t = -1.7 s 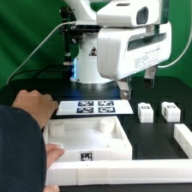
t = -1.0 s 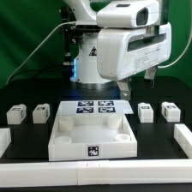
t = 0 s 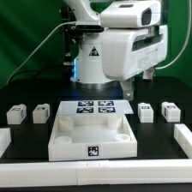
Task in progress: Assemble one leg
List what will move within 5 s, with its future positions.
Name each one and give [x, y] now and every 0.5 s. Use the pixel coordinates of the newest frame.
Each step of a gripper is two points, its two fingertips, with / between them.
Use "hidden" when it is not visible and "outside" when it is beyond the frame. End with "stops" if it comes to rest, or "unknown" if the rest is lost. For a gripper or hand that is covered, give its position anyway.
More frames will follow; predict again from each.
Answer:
white square tabletop: [92, 136] [92, 136] [92, 136] [92, 136] [92, 136] [92, 136] [90, 137] [88, 137] [102, 140] [124, 144] [144, 146]
gripper: [130, 98]/[145, 89] [132, 92]/[126, 85] [118, 99]/[113, 91] [96, 116]/[94, 106] [92, 124]/[92, 113] [93, 129]/[93, 117] [93, 124]/[93, 121] [93, 123]/[93, 122] [99, 124]/[99, 123] [123, 131]/[122, 130] [140, 132]/[139, 131]

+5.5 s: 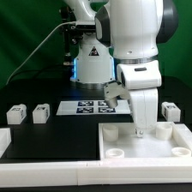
gripper: [140, 134]/[138, 129] [141, 138]/[136, 126] [141, 139]/[136, 126] [149, 124]/[149, 114] [170, 116]/[188, 108] [168, 115]/outside [164, 107]/[190, 104] [162, 107]/[188, 103] [162, 110]/[188, 108] [166, 113]/[190, 110] [165, 114]/[188, 111]

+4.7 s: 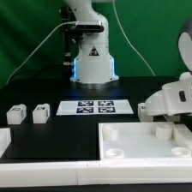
white table leg with tags: [171, 112] [172, 112] [173, 111] [173, 107] [177, 86] [179, 85] [174, 90] [174, 92] [178, 104] [181, 116] [183, 127]
gripper: [165, 113]/[189, 110] [170, 113]/[183, 112] [171, 113]/[182, 112] [171, 111]/[182, 110] [176, 82]/[189, 81] [173, 78]/[187, 76] [166, 77]/[180, 75] [165, 77]/[179, 76] [166, 89]/[181, 87] [177, 100]/outside [177, 112]/outside

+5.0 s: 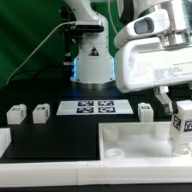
white table leg with tags: [183, 127] [183, 132] [183, 133] [182, 133] [182, 133] [182, 133] [182, 133] [182, 133] [182, 133] [181, 133] [181, 132]
gripper: [177, 112]/outside [176, 119]/[190, 117] [175, 121]/[190, 118] [166, 123]/outside [165, 123]/outside [164, 121]/outside [167, 119]/outside [169, 128]/outside [174, 126]/[190, 122] [173, 124]/[190, 124] [180, 127]/outside

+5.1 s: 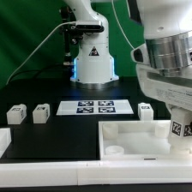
gripper: [183, 126]/outside [187, 127]/outside [183, 124]/outside [168, 128]/outside [161, 134]/outside [168, 132]/[188, 130] [172, 131]/[185, 134] [177, 132]/[183, 137] [165, 131]/outside [160, 134]/outside [167, 136]/outside

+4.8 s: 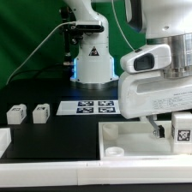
gripper: [163, 137]/outside [172, 134]/[189, 134] [183, 133]/[190, 138] [187, 134]/[190, 140] [175, 133]/outside [166, 138]/outside [163, 137]/outside [171, 135]/[188, 137] [178, 136]/[186, 141] [179, 136]/[177, 142] [181, 131]/[179, 143]

